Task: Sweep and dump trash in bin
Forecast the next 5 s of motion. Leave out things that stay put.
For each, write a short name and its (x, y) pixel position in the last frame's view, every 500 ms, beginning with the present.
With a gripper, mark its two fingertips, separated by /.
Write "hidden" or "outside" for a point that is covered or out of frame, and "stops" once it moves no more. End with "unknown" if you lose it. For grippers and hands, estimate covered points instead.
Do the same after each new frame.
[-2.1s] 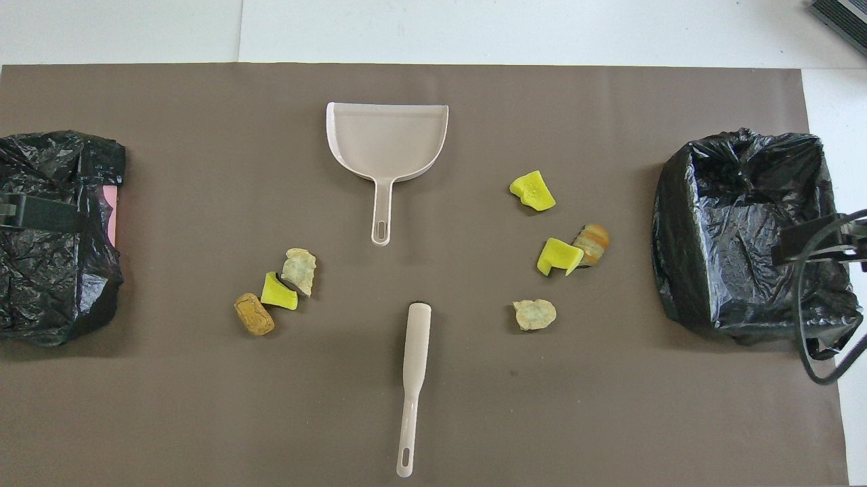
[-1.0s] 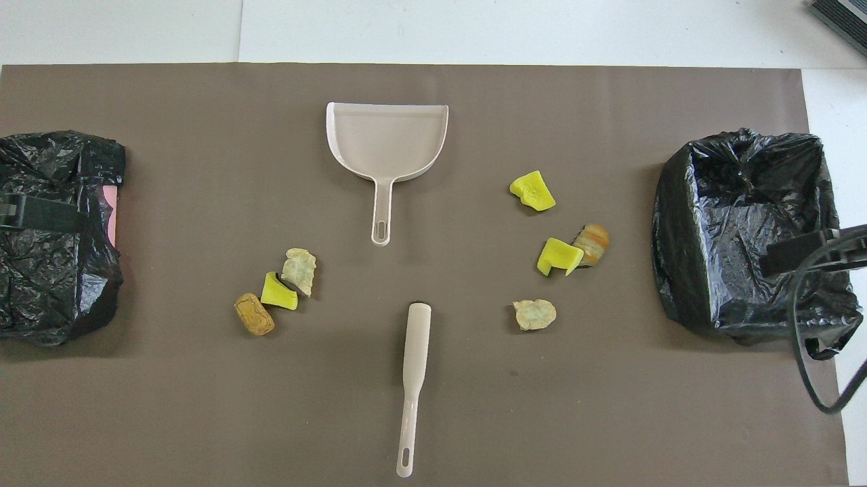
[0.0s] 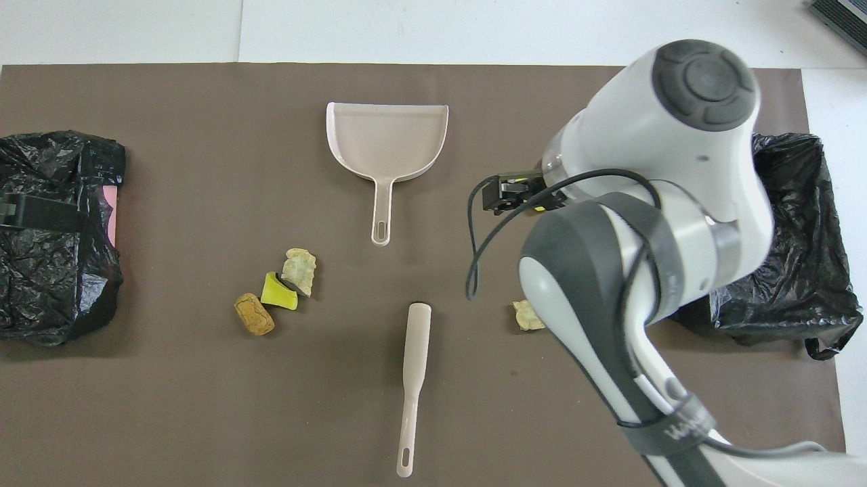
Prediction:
beige dustpan: (386, 157) (386, 157) (386, 157) (386, 153) (403, 139) (454, 128) (486, 152) (498, 180) (496, 211) (496, 212) (490, 216)
beige hand brush: (413, 387) (413, 387) (413, 387) (413, 387) (413, 387) (413, 387) (413, 387) (413, 387) (413, 387) (412, 388) (388, 370)
robot's left gripper: (74, 221)/outside (74, 225)/outside (75, 234)/outside (78, 234)/outside (87, 236)/(4, 229) (211, 298)/(140, 281) (369, 361)/(308, 348) (430, 408)/(378, 400) (422, 417)/(383, 411) (411, 423)/(397, 420) (394, 403)/(379, 402)
robot's right gripper: (558, 206)/(497, 207) (458, 190)/(404, 188) (397, 214)/(347, 215) (392, 207)/(371, 208) (411, 181)/(393, 181) (488, 176)/(468, 182) (538, 191)/(521, 203) (569, 202)/(559, 218) (572, 216)/(568, 235) (572, 216)/(568, 235) (564, 218)/(560, 237)

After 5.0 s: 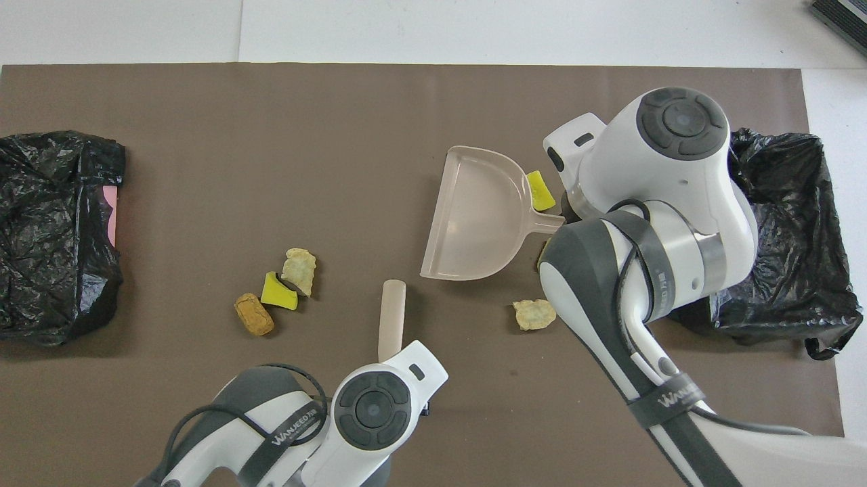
beige dustpan: (490, 216) (473, 247) (436, 278) (425, 287) (425, 287) (425, 287) (422, 286) (421, 285) (419, 282) (414, 278) (407, 272)
beige hand brush: (387, 369) (305, 332) (216, 310) (194, 311) (196, 325) (230, 347) (268, 347) (301, 332) (334, 327) (372, 329) (374, 334)
brown nugget: (253, 314) hidden (253, 314) (253, 314) (253, 314) (259, 313) (288, 310) (323, 298) (359, 298) (399, 305) (409, 305)
yellow and green sponge piece: (278, 292) (278, 292) (278, 292) (278, 292) (278, 292) (281, 291) (311, 294) (344, 279) (369, 270) (392, 266) (393, 269)
pale and golden pastry piece: (299, 271) (299, 271) (299, 271) (299, 271) (299, 271) (299, 271) (307, 269) (327, 257) (357, 249) (390, 242) (400, 237)
robot's left gripper: (393, 402)/(379, 401) (312, 369)/(296, 368) (217, 344)/(201, 345) (195, 342)/(178, 342) (196, 354)/(180, 355) (245, 378)/(230, 383) (289, 374)/(274, 380) (322, 360)/(308, 364) (346, 368)/(332, 368) (389, 369)/(374, 368) (381, 370)/(366, 369)
robot's right gripper: (564, 219)/(560, 237) (544, 238)/(543, 256) (504, 272)/(505, 290) (494, 277)/(495, 295) (494, 277)/(495, 295) (494, 277)/(495, 295) (490, 277)/(490, 295) (488, 278)/(488, 296) (487, 276)/(487, 294) (479, 272)/(479, 290) (474, 270)/(473, 288)

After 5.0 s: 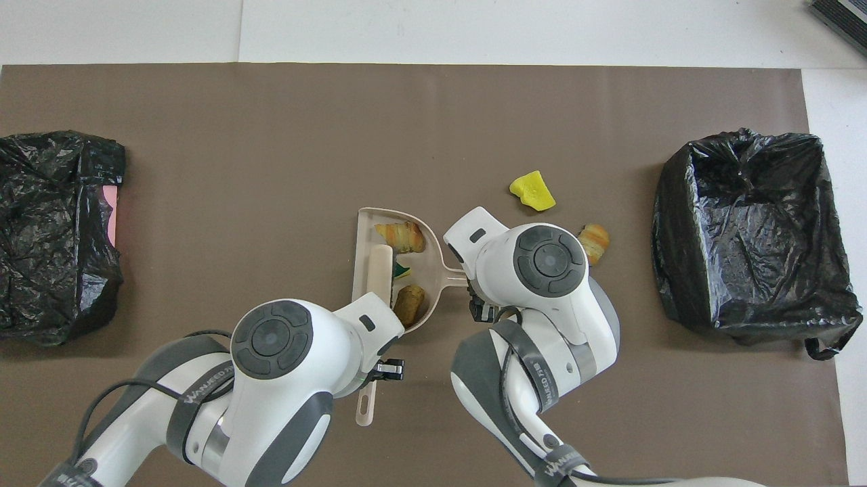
beige dustpan: (406, 272) (422, 259) (483, 241) (576, 230) (680, 232) (792, 245) (836, 226) (851, 225) hidden (825, 213) (737, 187)
beige hand brush: (374, 334) (361, 347) (383, 403) (407, 438) (410, 439) stops
brown nugget: (409, 304) (425, 290) (486, 276) (575, 267) (680, 270) (785, 283) (797, 271) (740, 262) (747, 280) (753, 287) (753, 287)
yellow and green sponge piece: (393, 269) (405, 252) (464, 237) (549, 227) (649, 230) (756, 245) (791, 232) (759, 215) (765, 226) (765, 226) hidden
pale and golden pastry piece: (400, 237) (416, 221) (472, 205) (555, 192) (653, 191) (759, 206) (791, 195) (752, 177) (756, 183) (756, 183) hidden
robot's left gripper: (380, 370)/(365, 369) (371, 382)/(356, 384) (394, 442)/(379, 444) (418, 484)/(404, 485) (422, 479)/(405, 481) (436, 470)/(389, 475) (406, 347)/(348, 348) (275, 237)/(200, 233) (74, 222)/outside (33, 227)/outside (23, 239)/outside
robot's right gripper: (473, 270)/(473, 288) (492, 254)/(492, 271) (562, 234)/(563, 253) (653, 220)/(654, 239) (765, 216)/(767, 237) outside outside outside outside outside (845, 206)/(837, 227)

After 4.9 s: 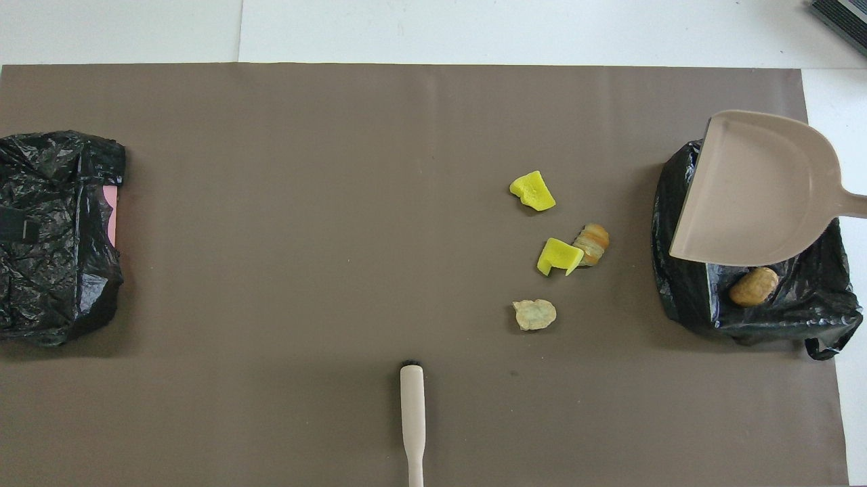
beige dustpan: (771, 191) (647, 177) (514, 167) (429, 199) (403, 209) stops
beige hand brush: (415, 444) (415, 444) (415, 444) (415, 444) (415, 444) (415, 444) (415, 444) (415, 444) (415, 444) (413, 445) (430, 429)
robot's left gripper: (26, 233)/outside outside outside outside outside outside (51, 213)/outside (274, 200)/(206, 192) (373, 222)/(315, 218) (415, 267)/(364, 263) (419, 263)/(368, 259)
robot's right gripper: outside (728, 221)/(714, 236) (555, 226)/(537, 233) (427, 262)/(409, 263) (429, 268)/(394, 265) (434, 309)/(377, 306) (435, 407)/(378, 406) (453, 475)/(397, 475) (436, 484)/(392, 484) (428, 483)/(393, 482) (423, 462)/(408, 460)

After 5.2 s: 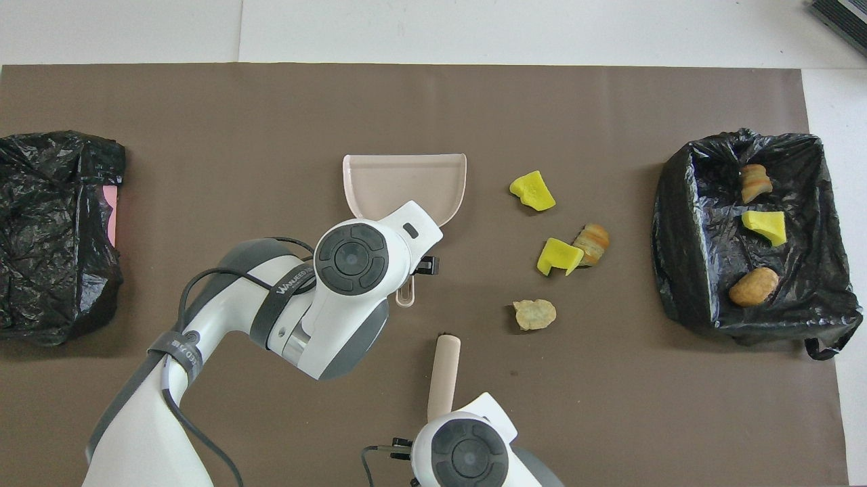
beige dustpan: (405, 208) (405, 208) (408, 208) (405, 210) (396, 227) (388, 243) (389, 256) (398, 271) (402, 278) stops
beige hand brush: (438, 422) (539, 374) (614, 331) (615, 304) (612, 300) (617, 294) (599, 299) (520, 304) (477, 321) (514, 347) (560, 369)
notched yellow sponge piece: (559, 256) (559, 256) (559, 256) (559, 256) (559, 256) (559, 256) (549, 257) (470, 263) (404, 275) (385, 283) (385, 283)
striped croissant piece: (591, 245) (591, 245) (591, 245) (589, 244) (588, 243) (588, 242) (573, 243) (493, 249) (427, 266) (408, 275) (408, 275)
robot's left gripper: (419, 262)/(368, 259) (422, 268)/(373, 266) (411, 270)/(394, 269) (399, 273)/(382, 270) (353, 287)/(339, 276) (331, 289)/(321, 275) (319, 288)/(313, 271) (325, 307)/(321, 289) stops
robot's right gripper: (441, 455)/(427, 453) (538, 407)/(523, 403) (617, 361)/(602, 359) (619, 330)/(605, 329) (613, 325)/(599, 325) (630, 317)/(615, 317) (607, 322)/(593, 323) (529, 324)/(516, 325) (464, 345)/(450, 348) (531, 369)/(516, 371) (570, 410)/(554, 406)

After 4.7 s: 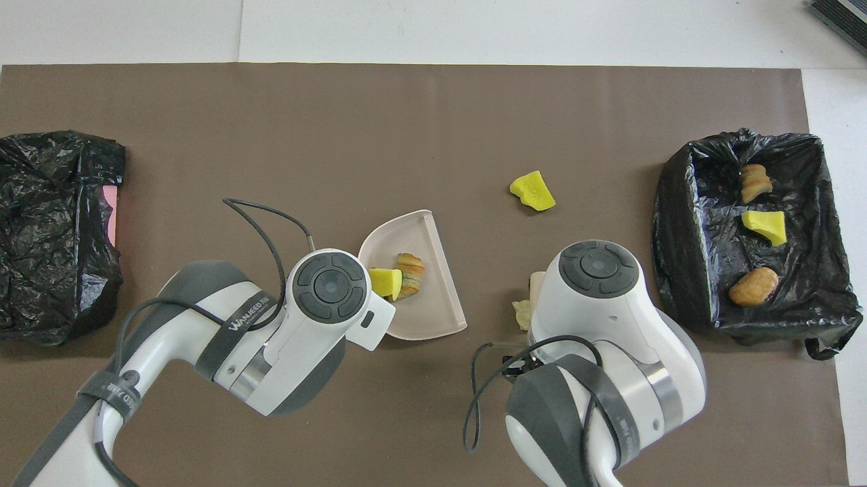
beige hand brush: (545, 360) (573, 376) (556, 350) (482, 319) (474, 310) (560, 261) (586, 223) (522, 231) (458, 270) (446, 293) (465, 300)
pale cream food scrap: (534, 314) (534, 314) (534, 314) (458, 301) (425, 313) (429, 310) (431, 306) (430, 304) stops
yellow sponge piece: (532, 191) (532, 191) (532, 191) (532, 191) (532, 191) (532, 191) (529, 191) (486, 211) (437, 238) (429, 249) (422, 254)
robot's right gripper: (550, 391)/(534, 390) (581, 408)/(566, 403) (558, 376)/(544, 372) (483, 344)/(469, 343) (482, 344)/(468, 346) (582, 294)/(567, 297) (619, 233)/(606, 238) (535, 246)/(523, 252) (469, 295)/(457, 301) (457, 320)/(444, 325) (478, 330)/(465, 336)

